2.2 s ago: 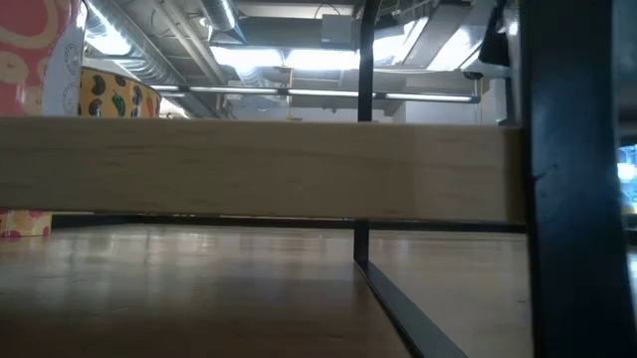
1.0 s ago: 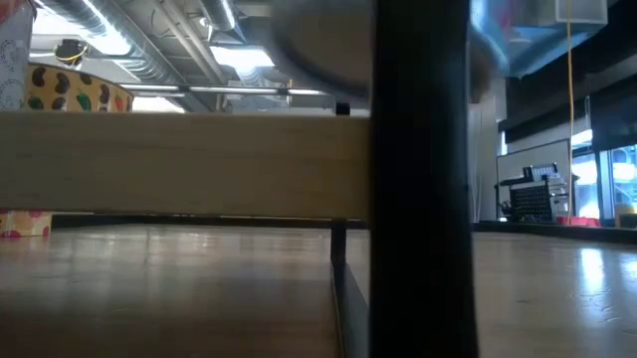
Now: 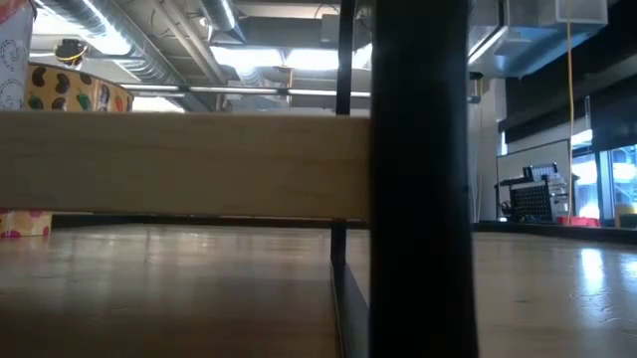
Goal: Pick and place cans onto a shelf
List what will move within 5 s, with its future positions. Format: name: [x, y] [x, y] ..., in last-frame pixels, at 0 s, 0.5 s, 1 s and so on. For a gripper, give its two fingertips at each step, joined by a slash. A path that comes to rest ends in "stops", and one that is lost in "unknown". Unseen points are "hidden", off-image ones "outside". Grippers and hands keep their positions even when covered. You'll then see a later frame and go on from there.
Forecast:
blue chevron-patterned can: hidden hidden hidden hidden hidden [217, 5] [220, 89] [223, 108] [223, 111] [212, 126] [195, 138]
right gripper: outside outside outside outside outside [249, 2]/[305, 28] [234, 77]/[301, 82] [231, 93]/[300, 92] [225, 93]/[297, 90] [211, 88]/[291, 81] [199, 78]/[284, 70]

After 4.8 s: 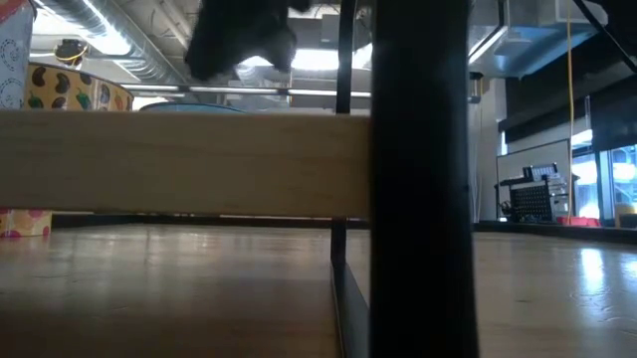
blue chevron-patterned can: [195, 138] [195, 138] [195, 138] [195, 138] [195, 138] [195, 138] [193, 138] [191, 137] [189, 136] [189, 121] [151, 101]
left gripper: outside outside outside outside outside [207, 50]/[151, 54] [223, 101]/[157, 73] [187, 109]/[141, 78] [181, 124]/[169, 111] [163, 99]/[177, 97] [147, 63]/[175, 63]

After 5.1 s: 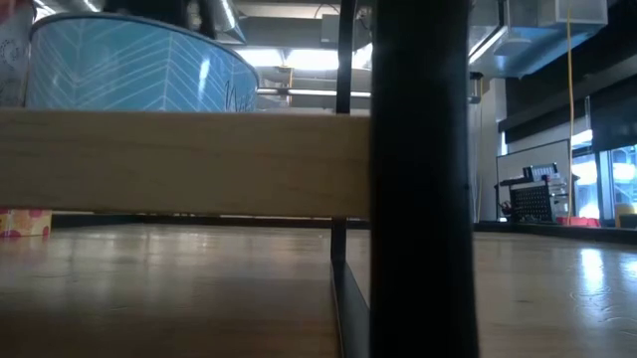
left gripper: [144, 55]/[174, 55] outside outside outside [73, 70]/[100, 70] [65, 99]/[105, 99] [61, 121]/[105, 121] [49, 140]/[94, 140] [31, 158]/[76, 158] [22, 171]/[65, 171] [25, 174]/[67, 174]

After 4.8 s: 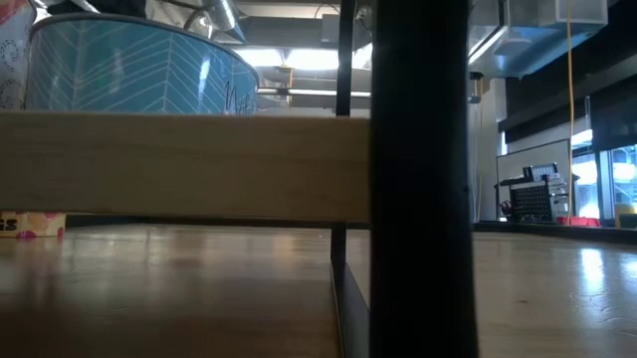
yellow can with pink spots: [31, 204] [31, 204] [32, 204] [27, 204] [35, 203] hidden hidden hidden [249, 32] [248, 49] [243, 71]
left gripper: [25, 174]/[65, 174] [25, 174]/[70, 174] [25, 179]/[70, 179] [15, 184]/[55, 184] [20, 184]/[60, 184] [110, 122]/[150, 122] [171, 71]/[204, 71] outside outside outside [226, 34]/[260, 23]

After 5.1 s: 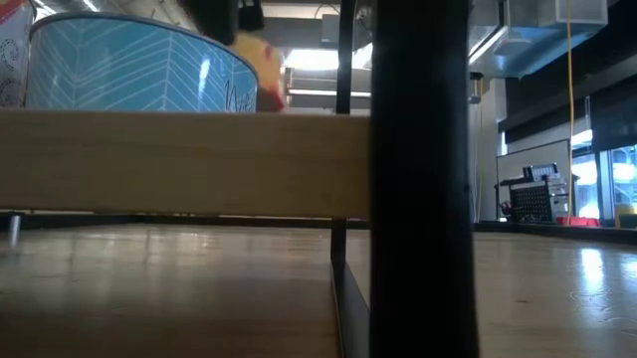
yellow can with pink spots: [239, 80] [257, 121] [255, 125] hidden hidden hidden hidden hidden hidden hidden hidden
left gripper: [221, 45]/[253, 32] [231, 94]/[265, 82] [234, 99]/[267, 87] [249, 85]/[273, 59] [259, 76]/[277, 42] outside outside outside outside [50, 20]/[68, 15] [51, 23]/[70, 18]

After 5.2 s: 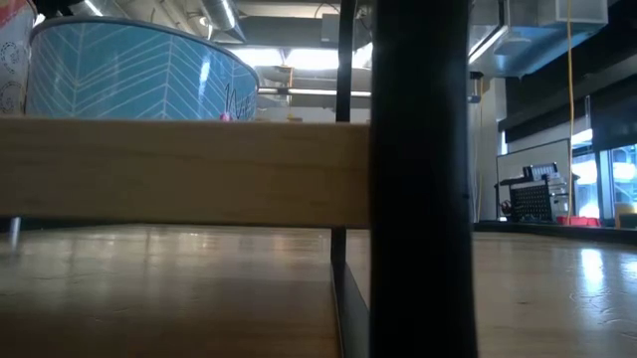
left gripper: [52, 25]/[72, 20] [57, 32]/[80, 27] [62, 43]/[87, 38] [47, 57]/[72, 52] [35, 65]/[60, 60] outside outside outside outside outside outside
right gripper: outside [582, 13]/[600, 50] [547, 20]/[561, 63] [526, 63]/[542, 112] [522, 82]/[540, 131] [522, 82]/[540, 129] [522, 82]/[539, 126] stops

